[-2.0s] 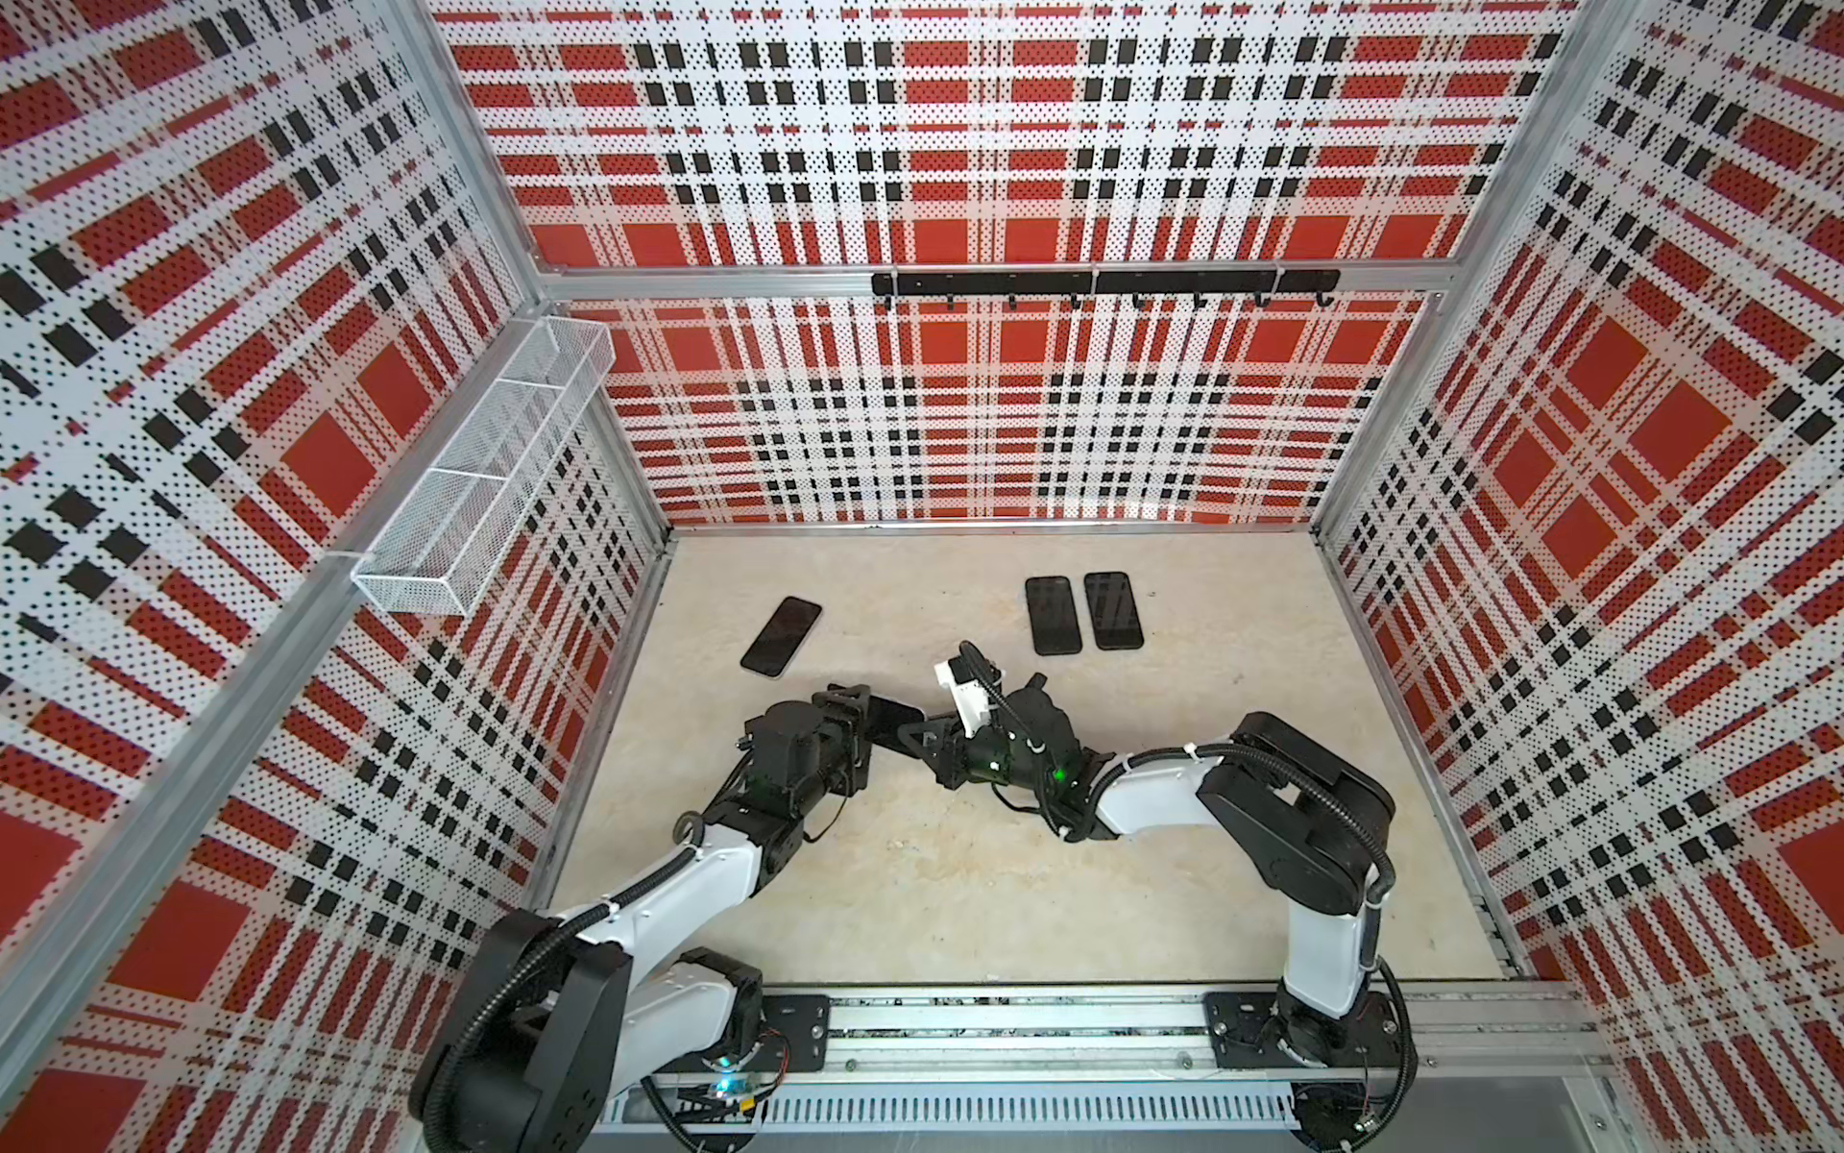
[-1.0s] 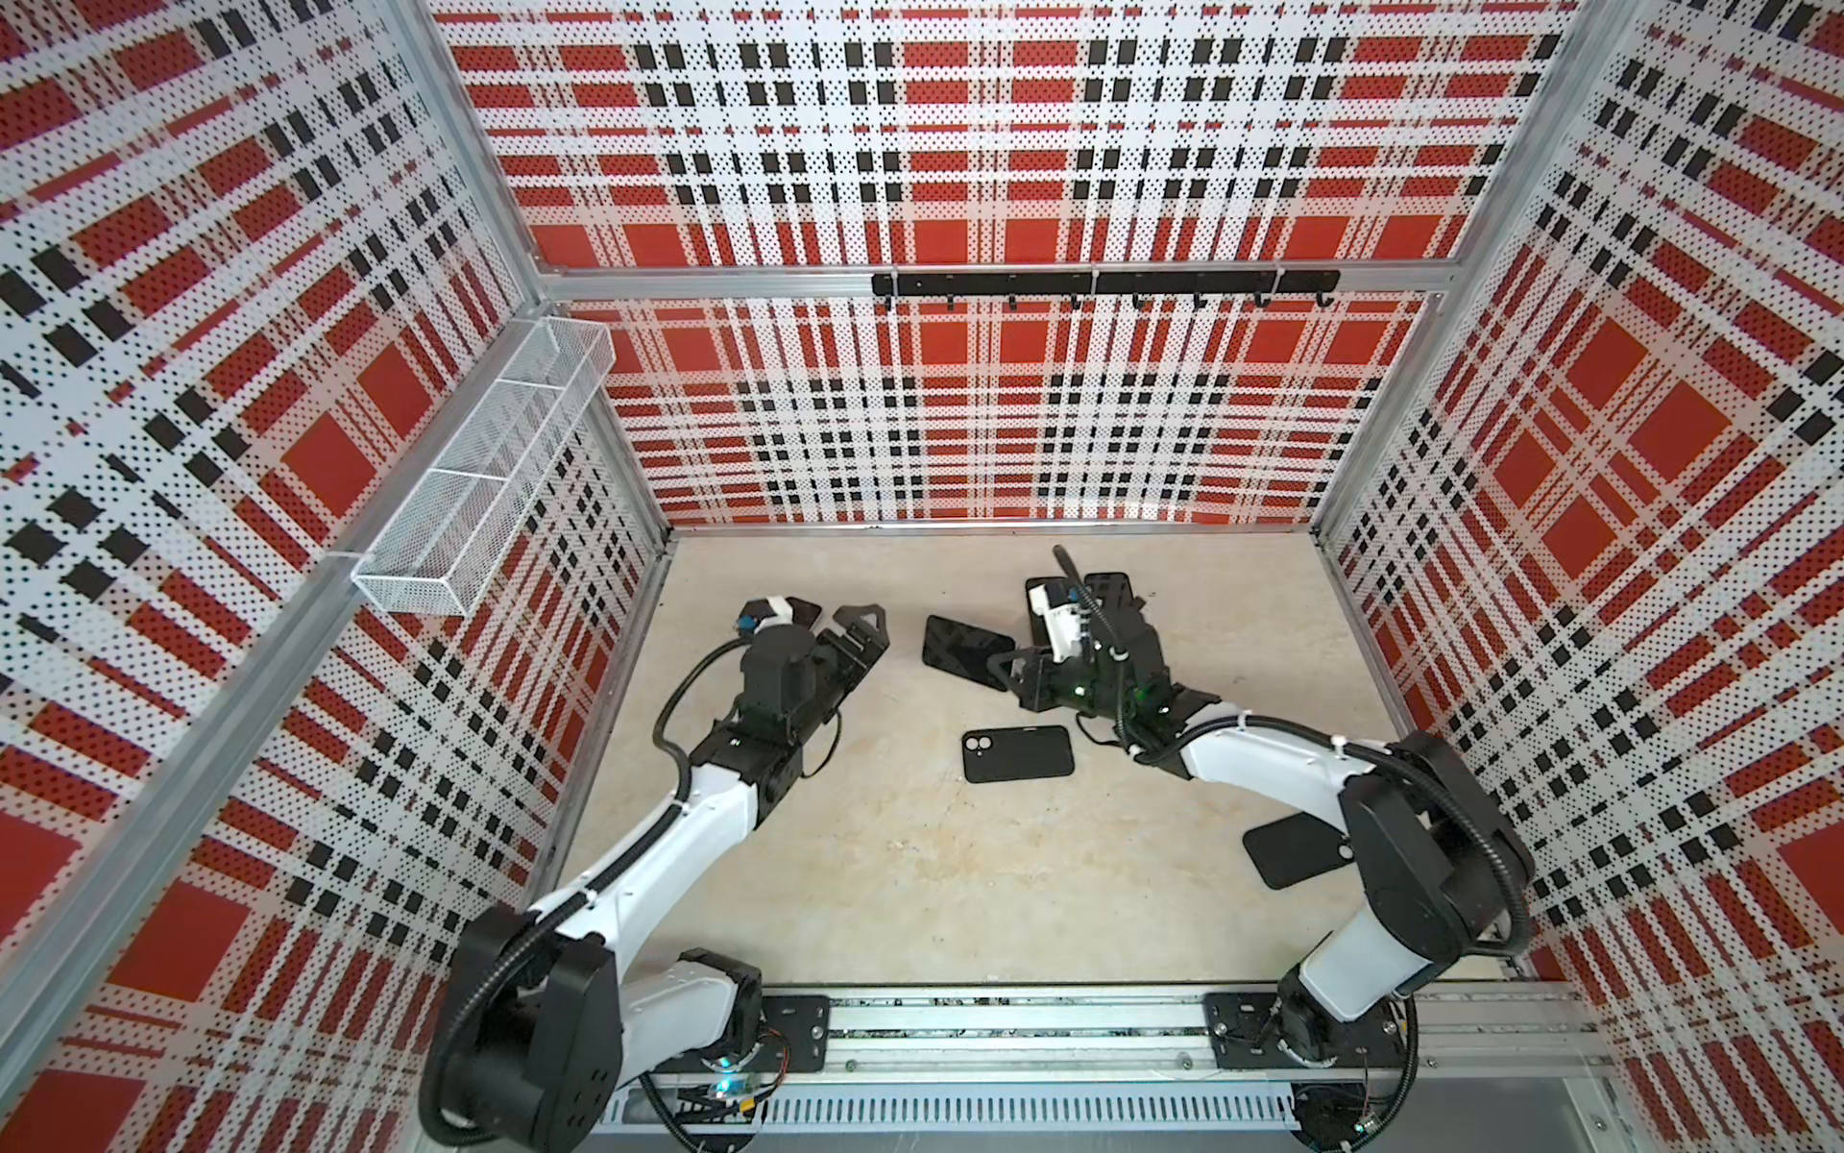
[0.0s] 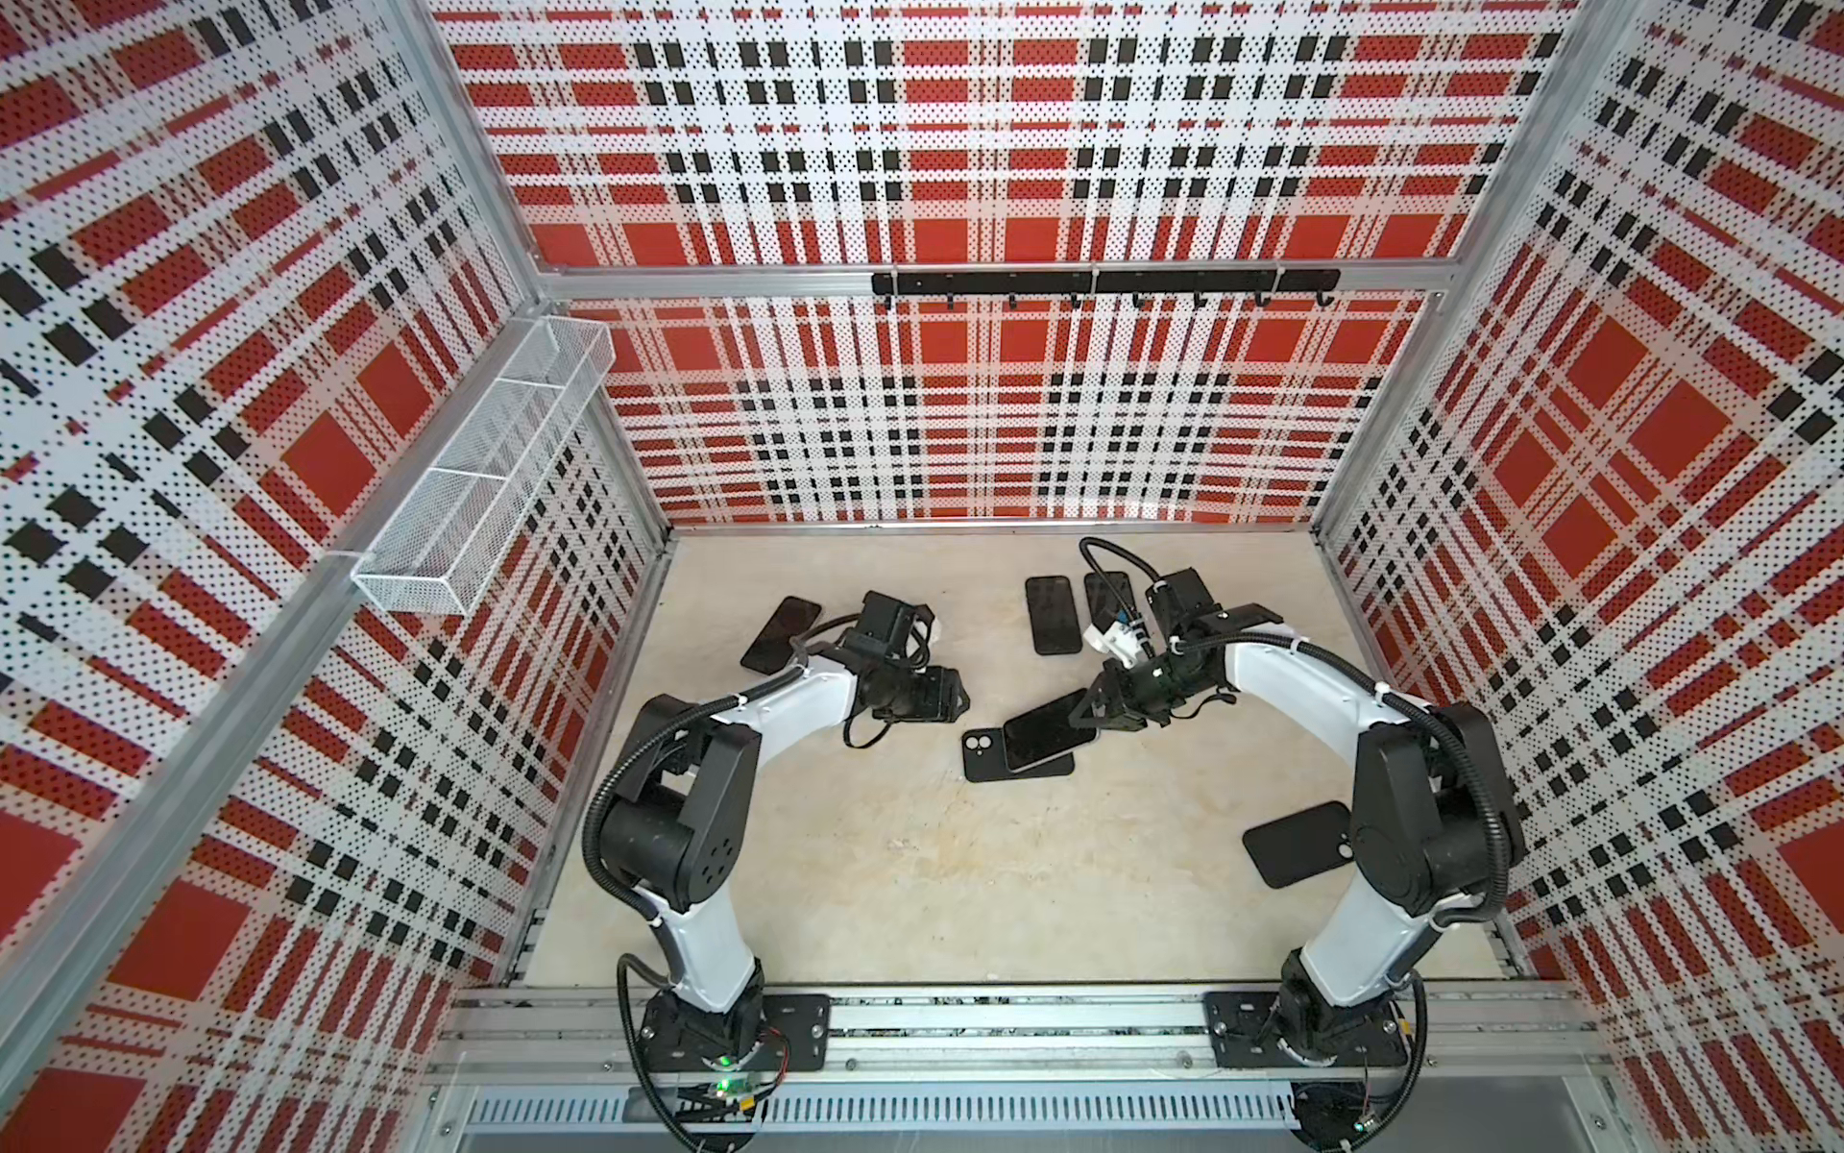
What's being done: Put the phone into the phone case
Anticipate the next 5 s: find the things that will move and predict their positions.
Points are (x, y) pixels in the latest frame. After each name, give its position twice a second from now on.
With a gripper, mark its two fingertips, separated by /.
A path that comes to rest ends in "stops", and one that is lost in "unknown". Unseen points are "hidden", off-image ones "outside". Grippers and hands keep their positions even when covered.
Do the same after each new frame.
black phone: (1052, 726) (1040, 735) (1034, 738) (1023, 746) (1013, 754) stops
robot's left gripper: (932, 706)/(969, 705) (942, 743)/(971, 742) (957, 752)/(978, 750) (960, 753)/(980, 750) (960, 749)/(981, 744) (957, 749)/(980, 744) (947, 746)/(969, 746) (955, 759)/(972, 759) stops
robot's right gripper: (1073, 722)/(1077, 723) (1064, 727)/(1068, 728) (1062, 728)/(1066, 730) (1056, 734)/(1059, 736) (1036, 755)/(1039, 757) (1035, 758)/(1042, 762) (1050, 741)/(1070, 746) (1064, 747)/(1079, 750) (1059, 762)/(1071, 764) stops

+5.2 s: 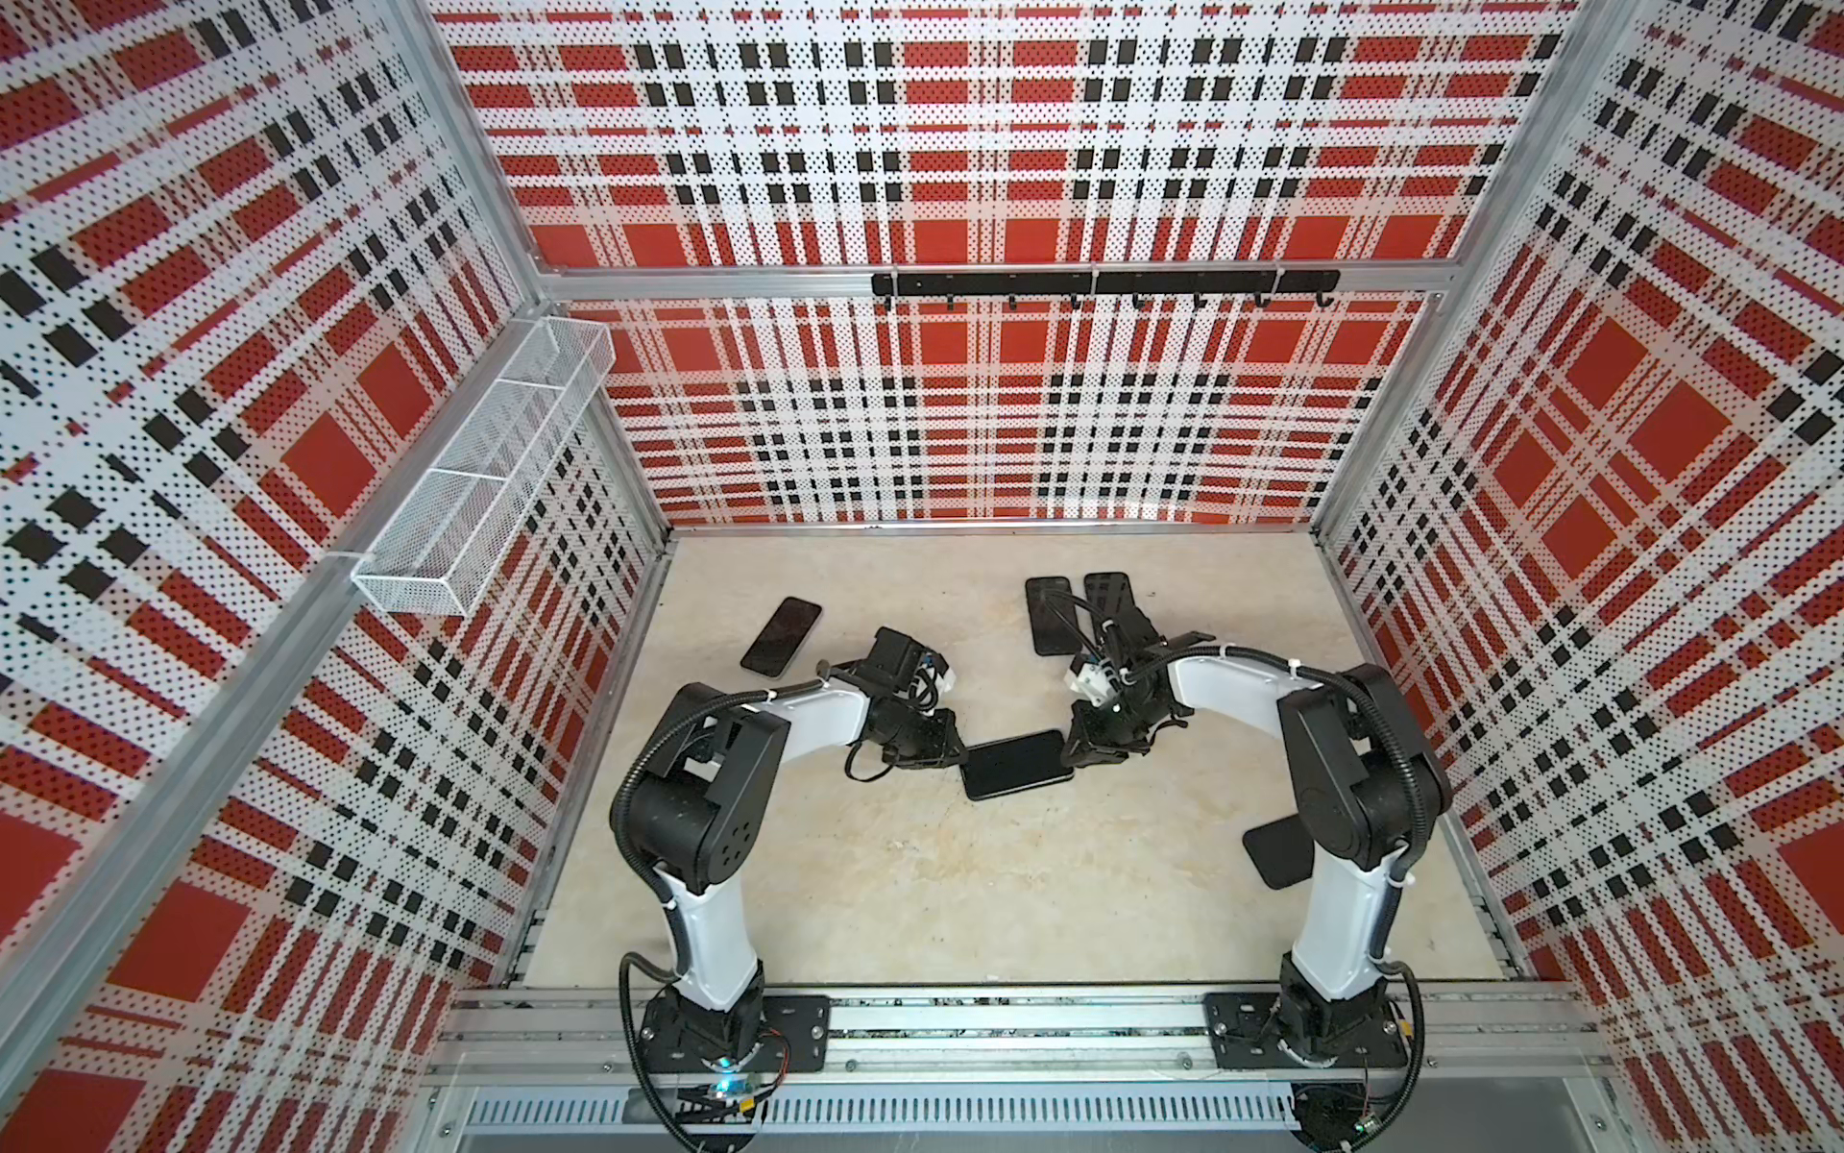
robot's right gripper: (1064, 773)/(1071, 774) (1064, 776)/(1071, 777) (1063, 777)/(1070, 778) (1065, 763)/(1072, 763) (1069, 750)/(1078, 750) (1071, 772)/(1077, 772) (1075, 779)/(1077, 779) (1074, 782)/(1076, 782) (1070, 765)/(1079, 764) (1068, 720)/(1076, 717) (1060, 731)/(1067, 729)

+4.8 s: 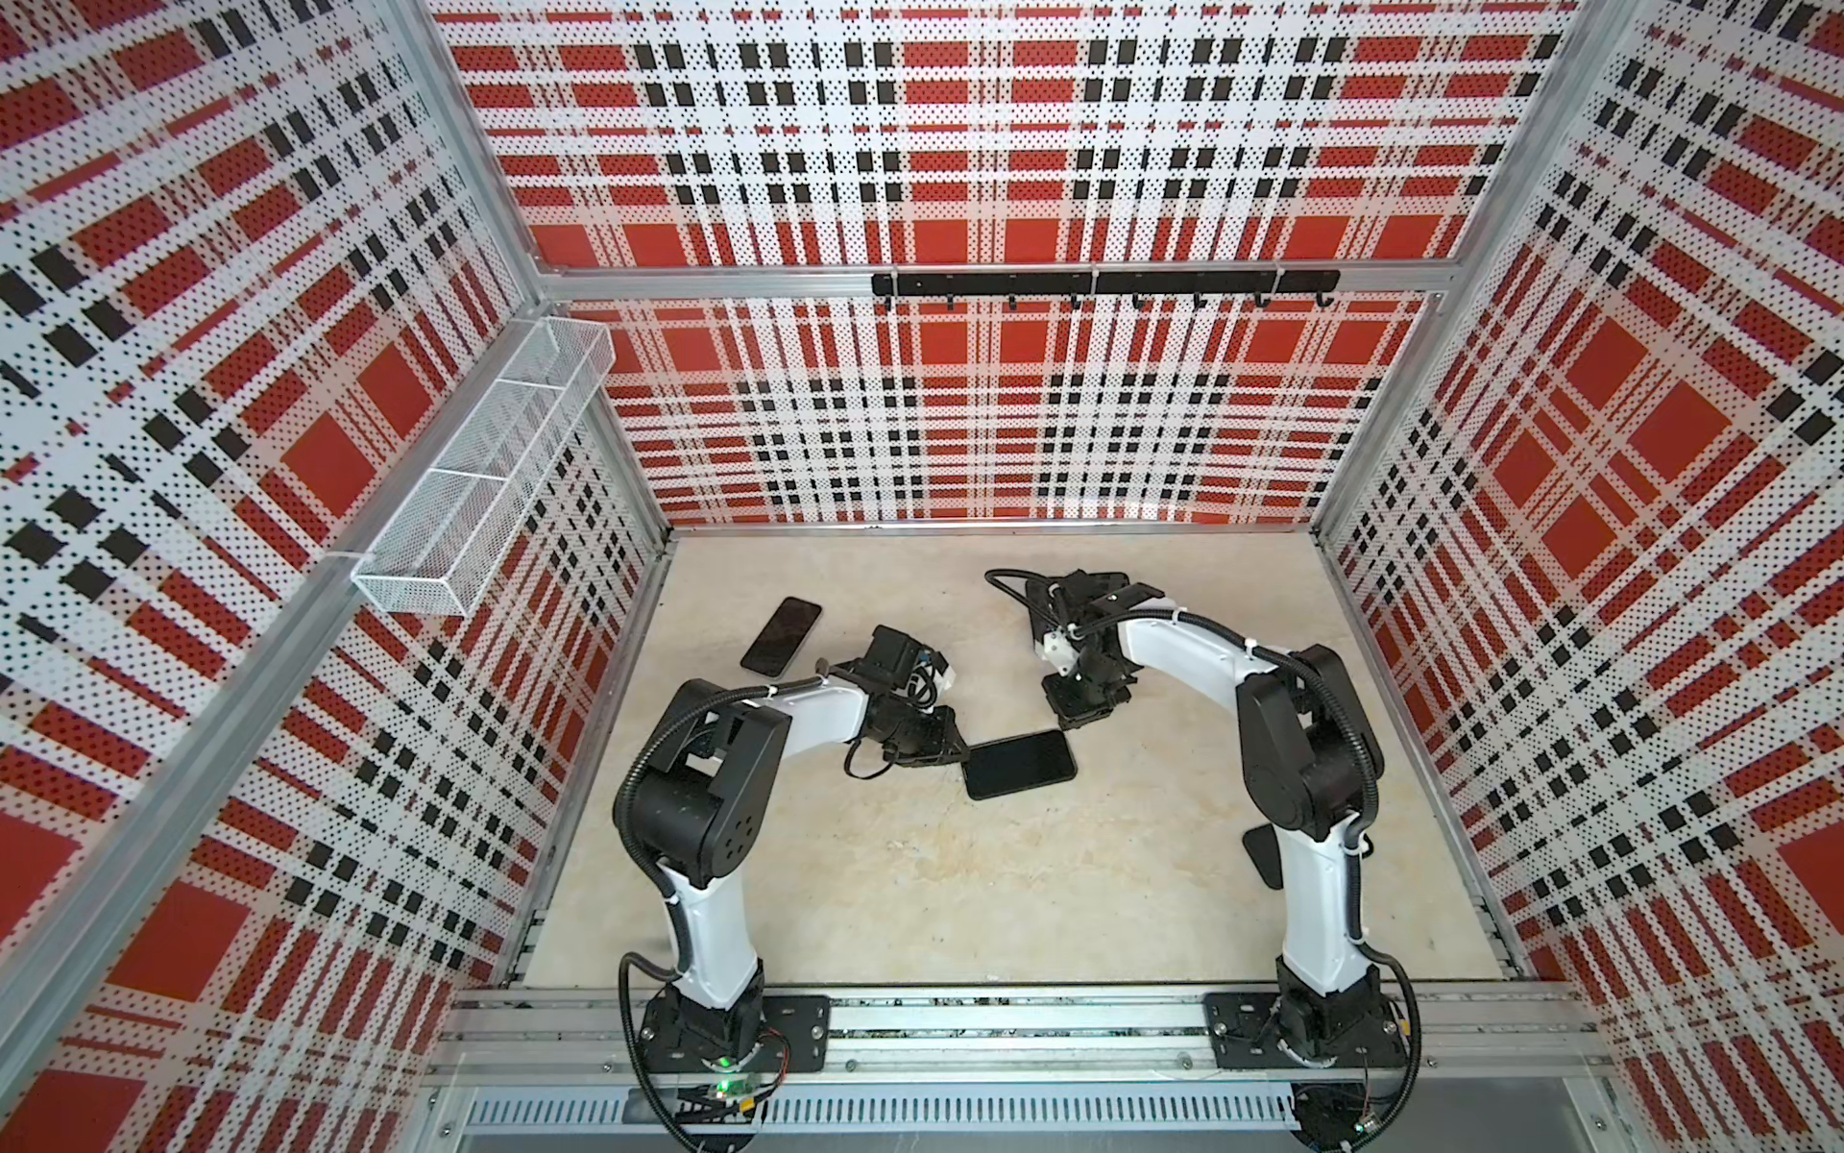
black phone: (1017, 761) (1017, 761) (1017, 763) (1017, 764) (1017, 764) (1017, 764) (1017, 767) (982, 784) stops
black phone case: (1017, 764) (1017, 764) (1017, 764) (1017, 764) (1017, 764) (1017, 764) (1017, 767) (982, 787) stops
robot's left gripper: (960, 758)/(969, 757) (960, 758)/(969, 757) (960, 757)/(969, 756) (960, 757)/(969, 756) (960, 756)/(969, 755) (929, 709)/(970, 709) (913, 751)/(960, 746) (915, 788)/(967, 774) (952, 787)/(1024, 782) (946, 811)/(1018, 808) (950, 808)/(1005, 804)
robot's right gripper: (1061, 727)/(1069, 724) (1059, 733)/(1062, 732) (1058, 745)/(1060, 744) (1047, 737)/(1065, 731) (1046, 738)/(1059, 733) (1038, 704)/(1049, 700) (1056, 738)/(1061, 735) (1033, 785)/(1045, 784) (1074, 735)/(1118, 731) (1085, 747)/(1129, 742) (1087, 748)/(1131, 743)

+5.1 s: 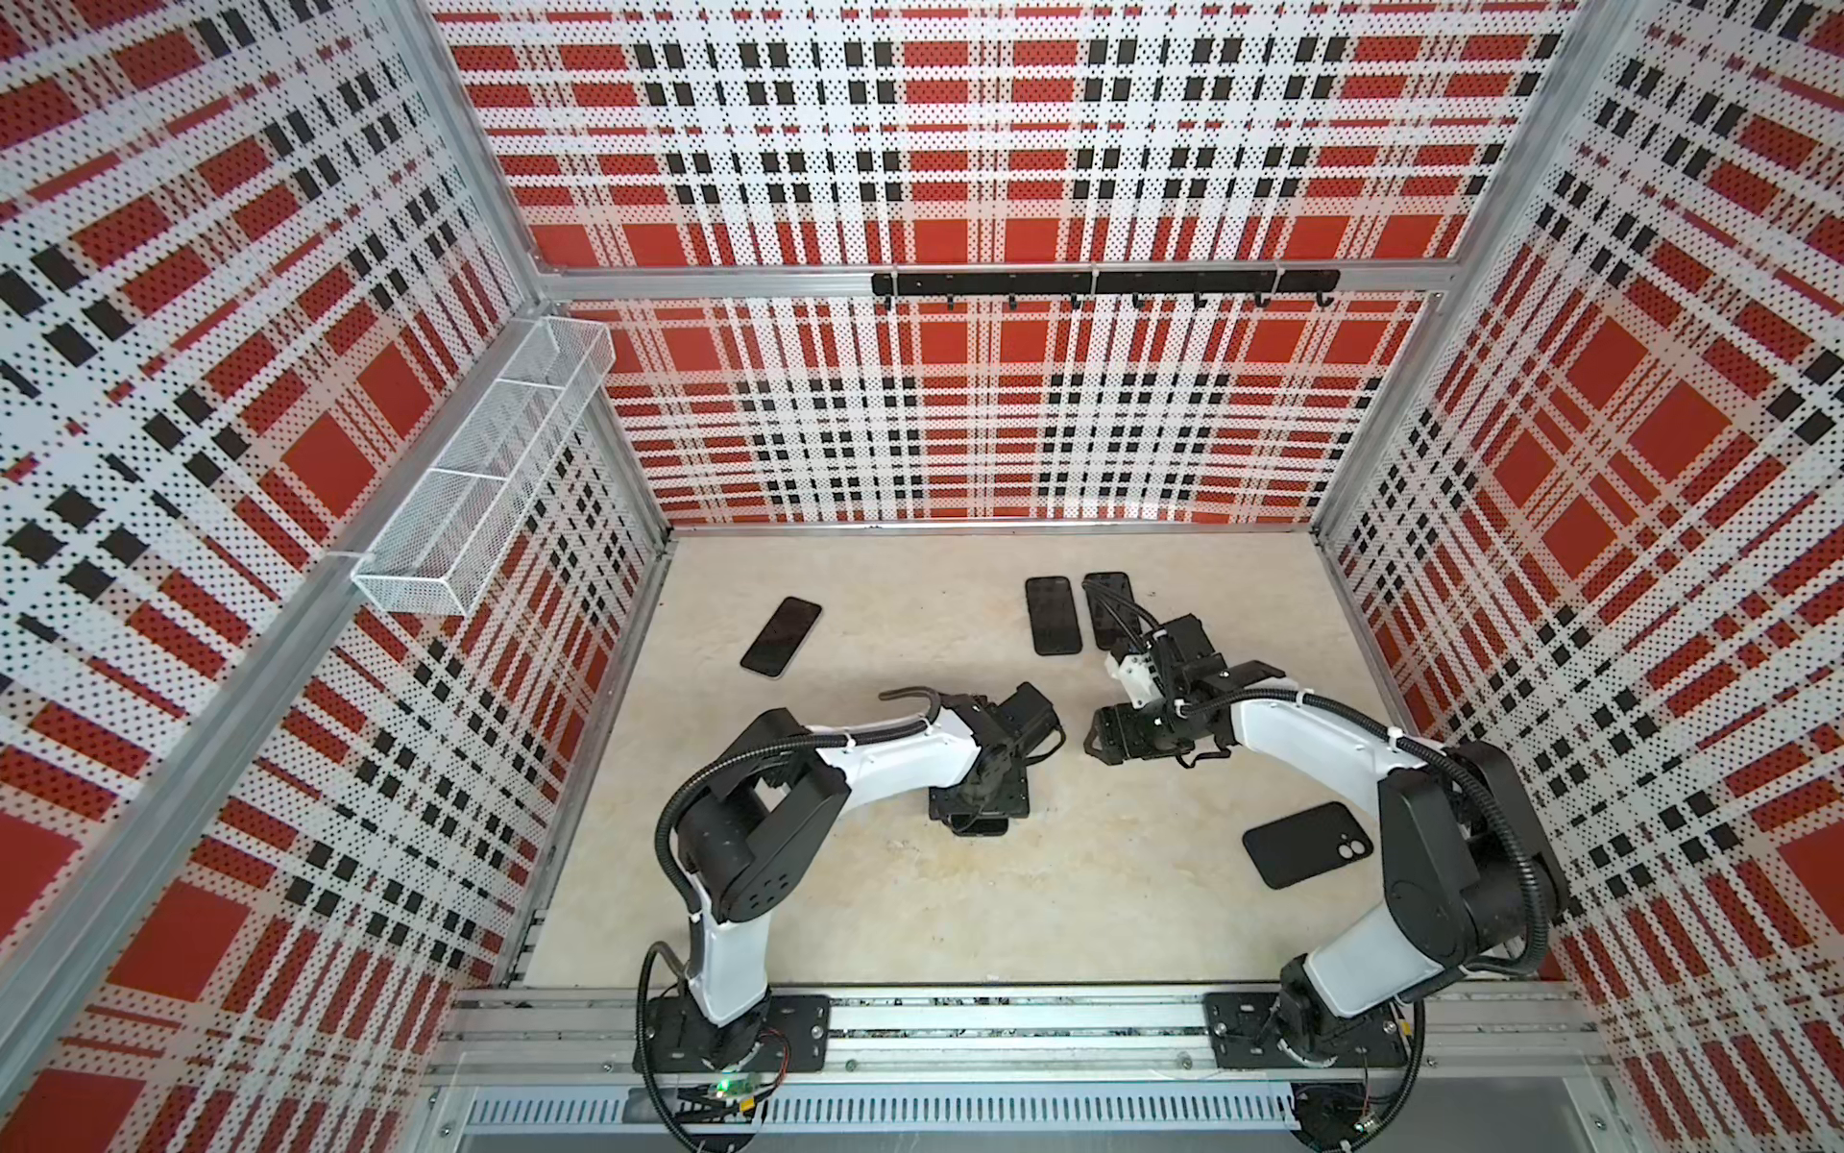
black phone: (980, 778) (988, 666) (994, 613) stops
black phone case: (980, 778) (988, 666) (994, 613) stops
black phone case: (1308, 845) (1308, 845) (1308, 845) (1308, 845) (1308, 845) (1308, 845) (1308, 845) (1308, 845) (1308, 845) (1302, 825) (1261, 784)
robot's left gripper: (950, 805)/(1005, 802) (956, 686)/(1006, 682) (972, 626)/(1017, 621) (972, 626)/(1030, 621) (983, 580)/(1047, 586) (870, 545)/(941, 548) (836, 631)/(904, 636) (848, 634)/(914, 640) (851, 634)/(918, 640) (853, 634)/(919, 640) (838, 632)/(905, 634)
robot's right gripper: (1087, 748)/(1131, 743) (1092, 744)/(1135, 739) (1108, 747)/(1154, 742) (1116, 742)/(1165, 740) (1181, 705)/(1254, 716) (1234, 714)/(1304, 729) (1253, 763)/(1305, 784) (1274, 801)/(1312, 820) (1282, 813)/(1301, 822) (1285, 815)/(1289, 817) (1224, 730)/(1226, 730)

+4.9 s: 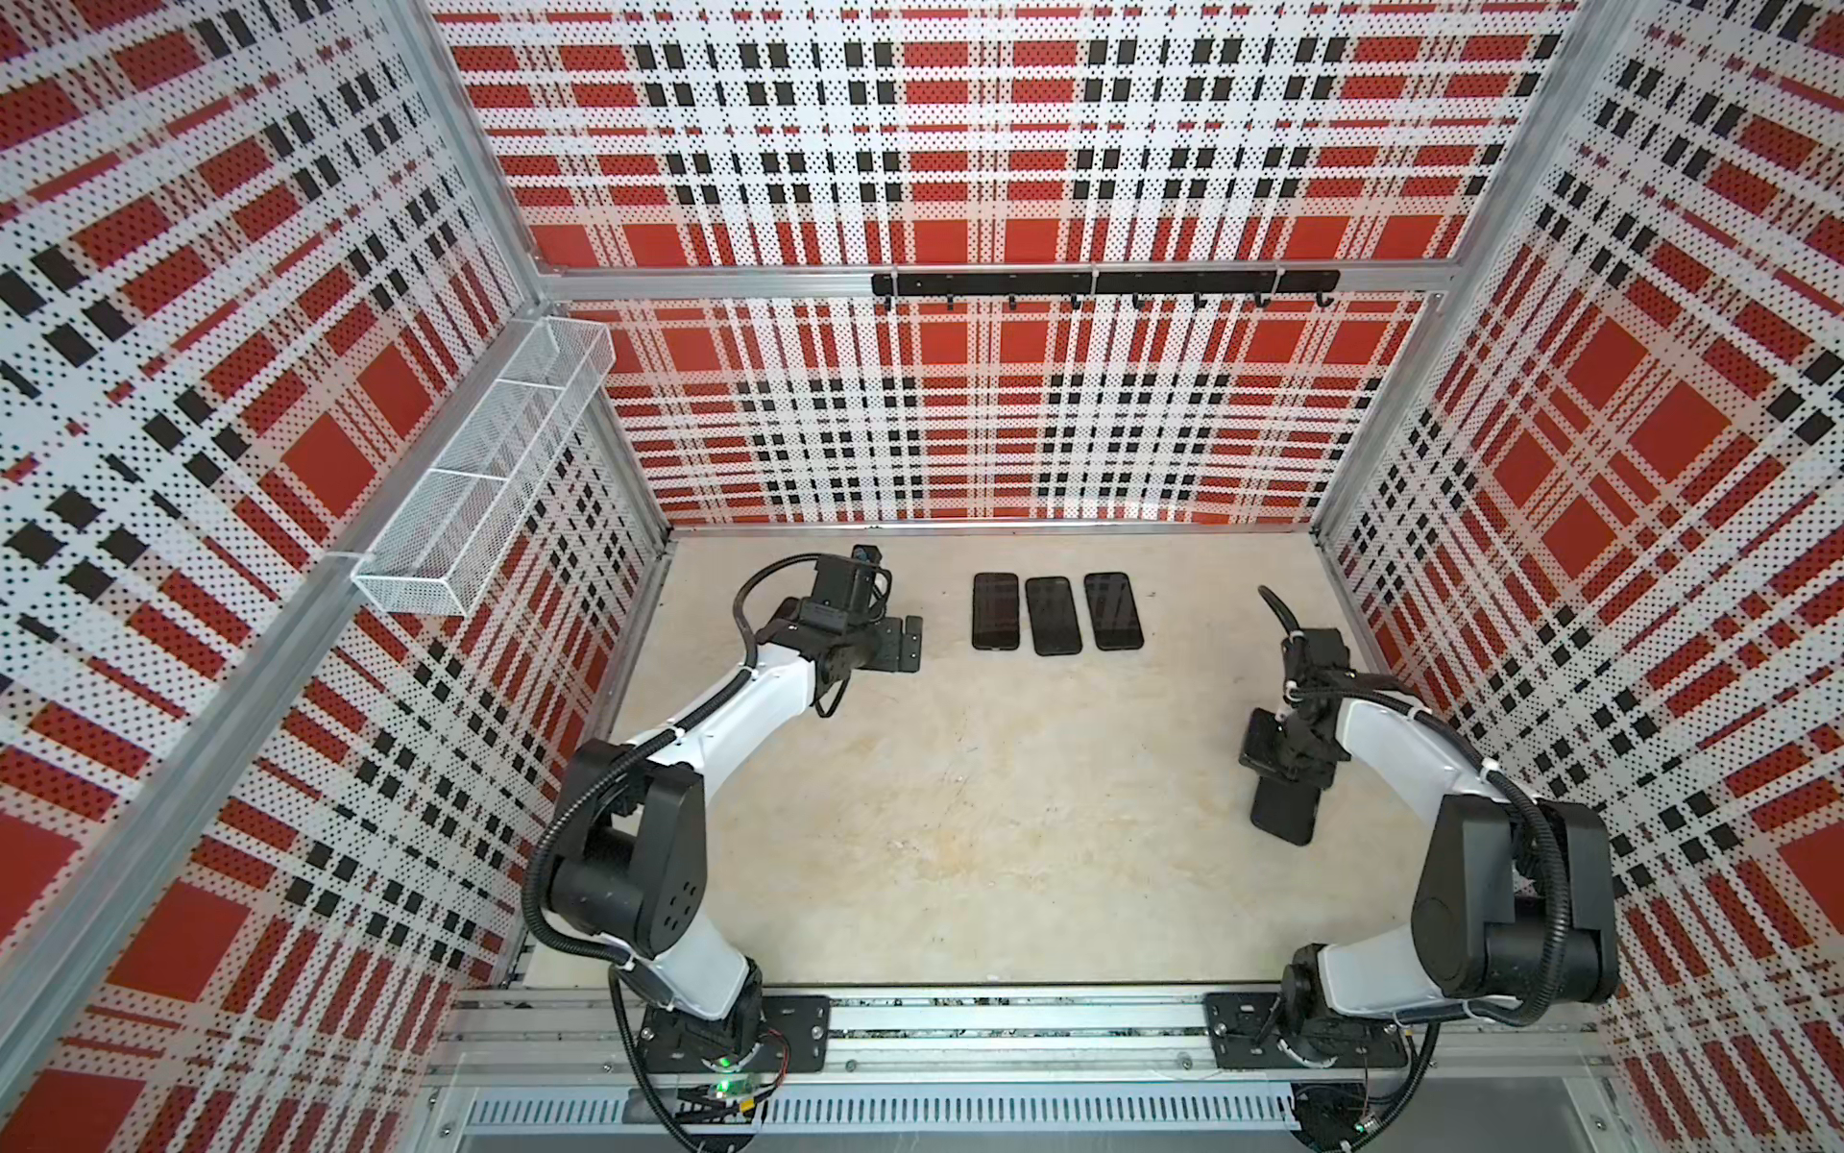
black phone case: (1291, 790) (1180, 768) (1079, 749) (1051, 747) stops
black phone: (781, 637) (781, 637) (781, 637) (781, 637) (781, 637) (781, 637) (781, 637) (781, 637) (782, 639) (787, 645) (797, 673)
robot's left gripper: (848, 633)/(915, 638) (799, 626)/(866, 622) (758, 637)/(826, 628) (755, 634)/(822, 626) (753, 636)/(821, 628) (756, 639)/(823, 639) (761, 616)/(823, 626) (758, 606)/(817, 615) (764, 625)/(822, 635) (771, 636)/(817, 639) (833, 700)/(877, 698)
robot's right gripper: (1260, 770)/(1262, 771) (1101, 715)/(1103, 714) (1069, 767)/(1069, 765) (1049, 788)/(1046, 768) (1051, 792)/(1043, 722) (1078, 712)/(1125, 662) (1083, 705)/(1136, 680) (1079, 735)/(1129, 713) stops

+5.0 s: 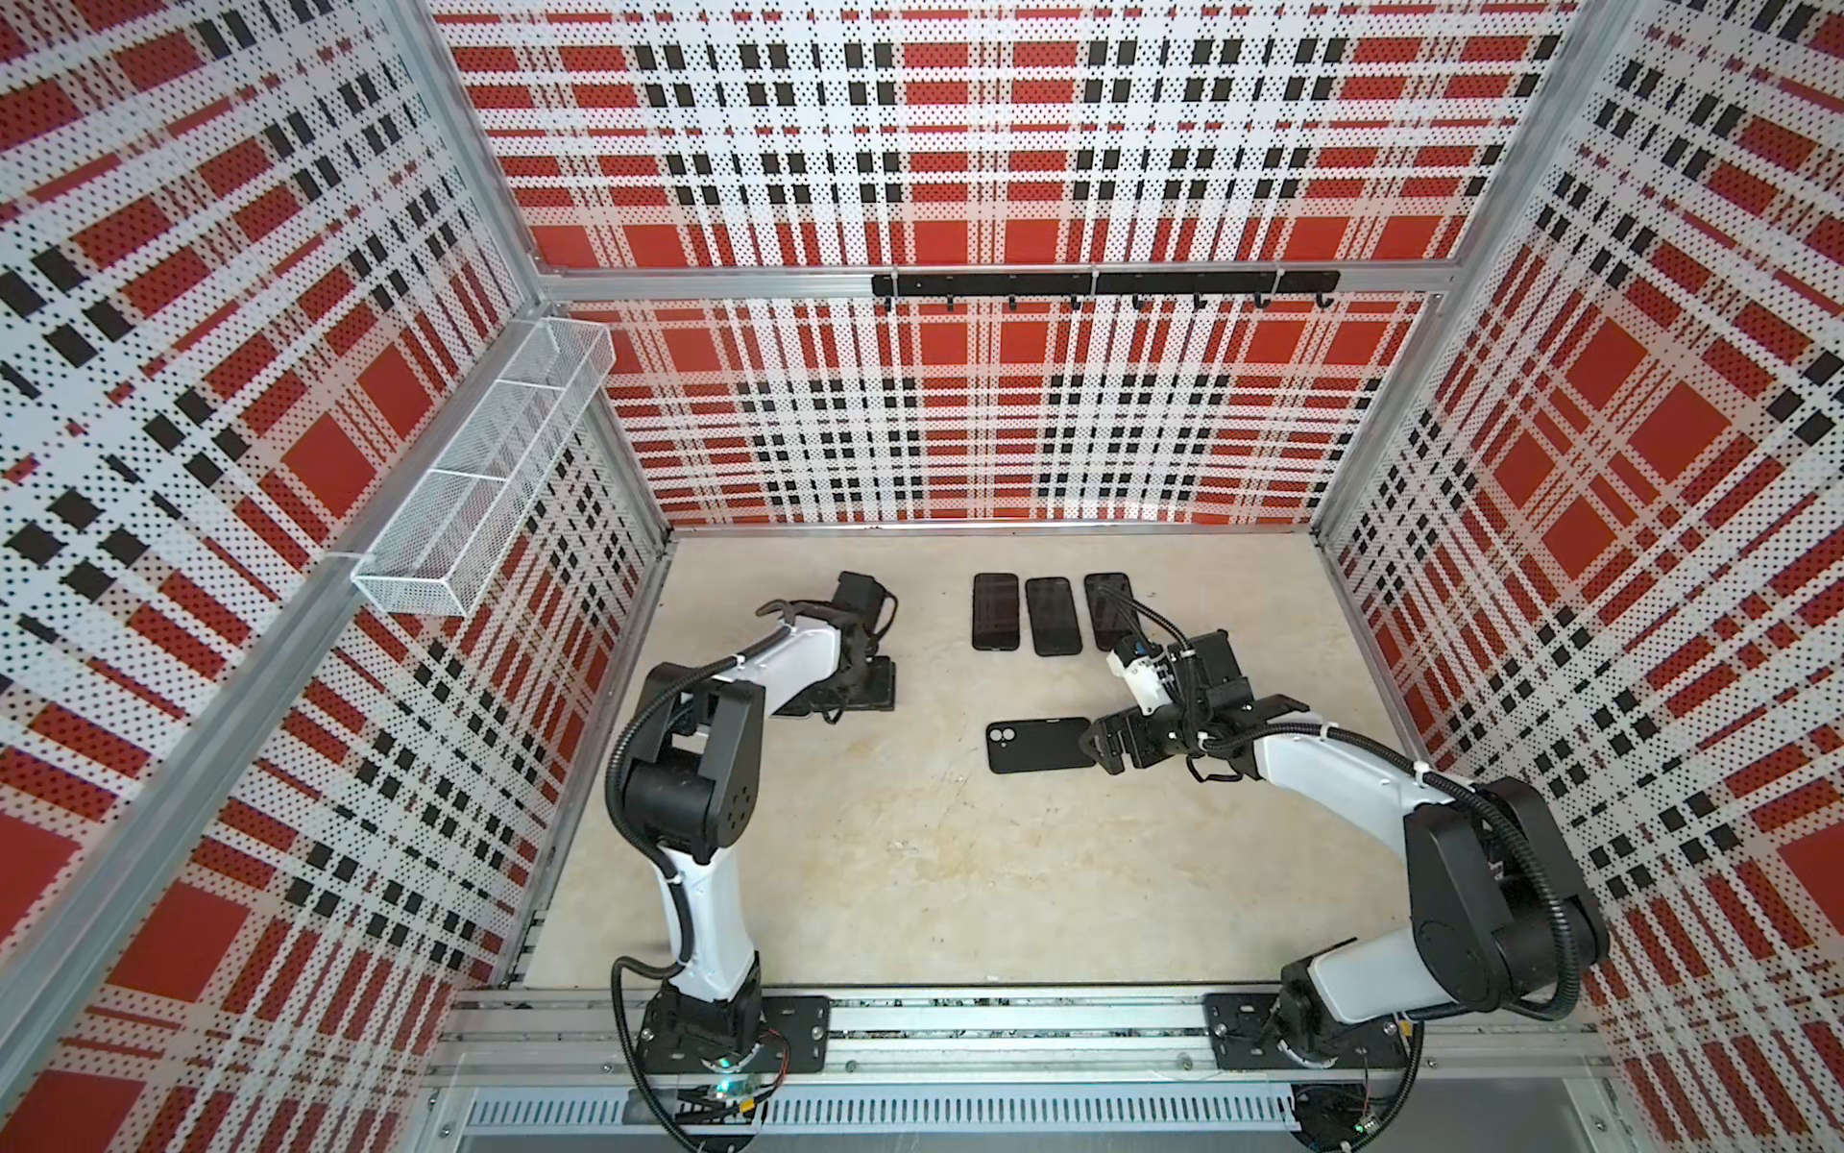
black phone: (798, 675) (795, 675) (795, 675) (800, 675) (818, 675) (862, 675) (913, 671) (940, 667) stops
robot's left gripper: (839, 702)/(884, 700) (768, 671)/(835, 670) (763, 680)/(825, 686) (776, 677)/(829, 683) (782, 678)/(827, 680) (826, 678)/(872, 671) (920, 687)/(945, 654) (941, 687)/(944, 644) (946, 683)/(946, 640) stops
robot's right gripper: (1082, 744)/(1134, 723) (1081, 748)/(1131, 728) (1081, 751)/(1131, 731) (1082, 749)/(1133, 730) (1092, 716)/(1148, 694) (1043, 729)/(1093, 699) (990, 721)/(1024, 694) (968, 714)/(987, 701) (961, 699)/(977, 688) stops

